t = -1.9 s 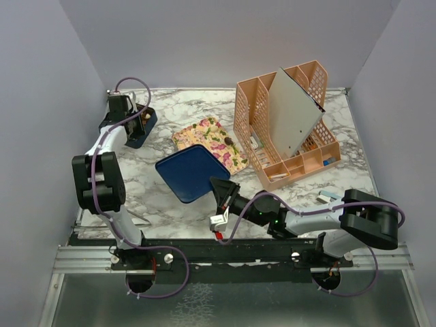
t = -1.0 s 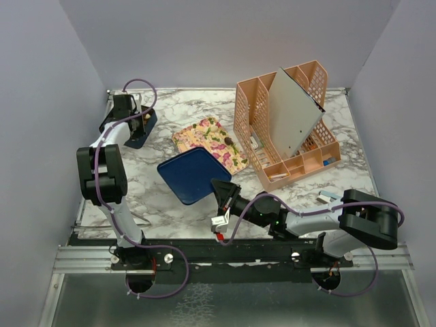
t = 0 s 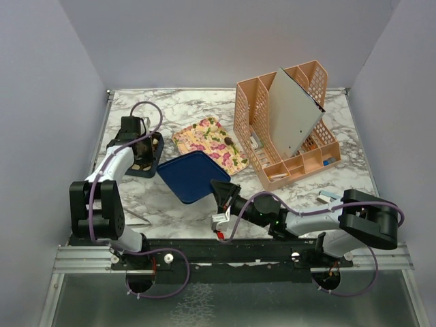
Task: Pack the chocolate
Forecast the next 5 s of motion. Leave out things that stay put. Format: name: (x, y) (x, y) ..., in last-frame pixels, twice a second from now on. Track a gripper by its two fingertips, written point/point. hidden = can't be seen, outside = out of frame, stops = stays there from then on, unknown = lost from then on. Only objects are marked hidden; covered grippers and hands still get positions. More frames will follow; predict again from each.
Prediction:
dark blue tin lid: (193, 176) (185, 155) (166, 142) (144, 131) (134, 138) (133, 140) (132, 144) (134, 146) (137, 148) stops
robot's left gripper: (153, 160)/(154, 160) (131, 132)/(153, 126) (106, 101)/(133, 91) (111, 111)/(137, 101) (113, 119)/(138, 108) (94, 120)/(119, 109) (85, 119)/(112, 108) (85, 120)/(112, 109) (91, 123)/(117, 114) (95, 137)/(116, 126) (105, 146)/(123, 139)
robot's right gripper: (208, 184)/(209, 182) (200, 168)/(202, 165) (176, 159)/(178, 156) (156, 135)/(158, 135) (145, 141)/(145, 142) (140, 138)/(141, 139) (142, 145)/(143, 146) (145, 150)/(145, 151) (145, 151)/(147, 154) (156, 155)/(160, 159) (156, 151)/(163, 156)

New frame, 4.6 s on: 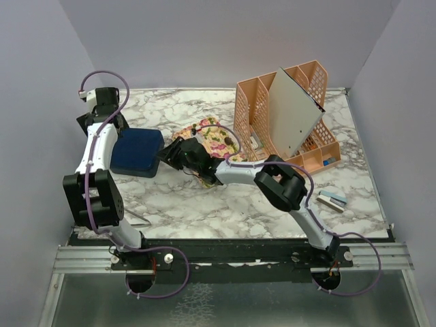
blue tin of chocolates: (137, 153) (137, 153) (137, 153) (137, 153) (137, 153) (137, 158) (138, 164) (138, 164) (137, 165) stops
dark blue tin lid: (137, 149) (137, 149) (137, 149) (137, 149) (137, 149) (137, 154) (137, 160) stops
robot's left gripper: (95, 140)/(115, 129) (106, 144)/(124, 137) (113, 144)/(126, 140) (104, 129)/(125, 123) (105, 124)/(126, 119) (117, 134)/(130, 131) (119, 135)/(136, 130) (112, 144)/(131, 140) (104, 152)/(123, 146) (104, 160)/(122, 146) (112, 171)/(123, 152)
robot's right gripper: (156, 155)/(161, 159) (156, 151)/(163, 155) (157, 156)/(164, 160) (159, 159)/(168, 164) (156, 155)/(167, 162) (151, 149)/(160, 156) (158, 156)/(160, 157) (158, 157)/(165, 160) (151, 170)/(158, 172) (150, 173)/(156, 175) (155, 174)/(166, 174)

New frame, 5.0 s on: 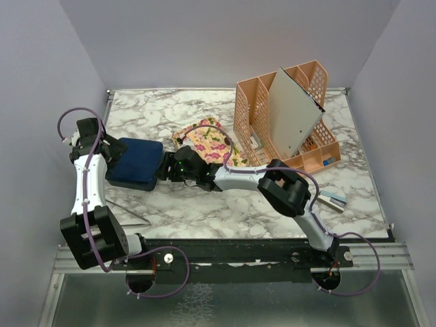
dark blue tin lid: (134, 161) (137, 161) (137, 160) (137, 159) (137, 159) (136, 159) (134, 158) (137, 154) stops
robot's left gripper: (112, 170)/(123, 152) (118, 178)/(125, 160) (122, 181)/(130, 164) (124, 180)/(132, 163) (125, 180)/(134, 163) (126, 181)/(135, 163) (127, 180)/(136, 164) (135, 174)/(141, 160) (135, 177)/(137, 171) (125, 175)/(131, 159) (113, 149)/(126, 139)
robot's right gripper: (154, 174)/(166, 175) (161, 145)/(175, 144) (153, 137)/(164, 135) (152, 140)/(163, 140) (154, 145)/(163, 146) (153, 150)/(162, 151) (151, 153)/(159, 153) (153, 148)/(161, 149) (162, 147)/(171, 148) (164, 147)/(175, 147) (168, 150)/(179, 147)

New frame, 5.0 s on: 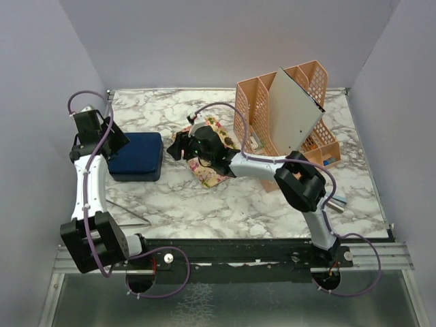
robot's left gripper: (113, 148)/(126, 139) (115, 122)/(126, 115) (127, 131)/(136, 124) (132, 126)/(142, 121) (137, 131)/(148, 126) (133, 133)/(146, 129) (122, 126)/(137, 121) (128, 126)/(141, 121) (130, 133)/(143, 127) (130, 136)/(143, 130) (130, 137)/(143, 131)
robot's right gripper: (168, 150)/(179, 147) (182, 170)/(192, 163) (186, 176)/(196, 168) (186, 176)/(196, 168) (186, 173)/(195, 164) (187, 173)/(197, 165) (182, 167)/(193, 158) (170, 175)/(175, 157) (151, 180)/(151, 160) (145, 180)/(144, 165) (144, 180)/(142, 167)

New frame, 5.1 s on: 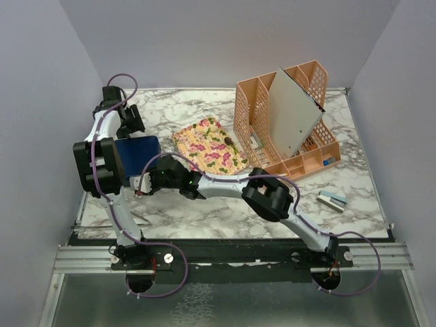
robot's left gripper: (130, 136)/(143, 131) (128, 139)/(142, 133) (102, 146)/(120, 137) (103, 169)/(118, 160) (111, 175)/(131, 162) (100, 144)/(118, 134) (121, 134)/(123, 133) (128, 141)/(130, 140) (129, 138)/(132, 136) (129, 138)/(133, 135) (108, 120)/(125, 110)
robot's right gripper: (143, 179)/(142, 171) (143, 181)/(143, 178) (145, 181)/(145, 178) (147, 188)/(146, 180) (152, 186)/(152, 185) (148, 190)/(148, 184) (149, 199)/(149, 195) (146, 197)/(146, 194) (139, 187)/(139, 184) (153, 179)/(154, 175) (151, 172)/(156, 161)

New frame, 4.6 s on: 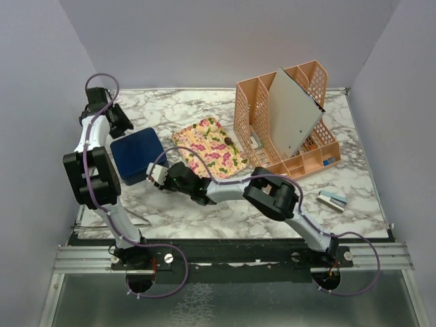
robot's left gripper: (124, 133)/(131, 127) (112, 119)/(124, 113) (120, 128)/(130, 123) (131, 135)/(135, 133) (129, 128)/(136, 125) (121, 111)/(128, 108) (137, 136)/(142, 133) (140, 137)/(147, 133) (113, 147)/(130, 138) (118, 158)/(125, 154) (121, 156)/(129, 151)
robot's right gripper: (160, 180)/(162, 174) (151, 172)/(155, 162) (147, 185)/(149, 163) (133, 176)/(132, 174) (137, 179)/(137, 171) (141, 164)/(143, 158) (147, 151)/(147, 151) (162, 162)/(164, 161) (161, 157)/(171, 151) (164, 155)/(164, 155) (164, 159)/(169, 159)

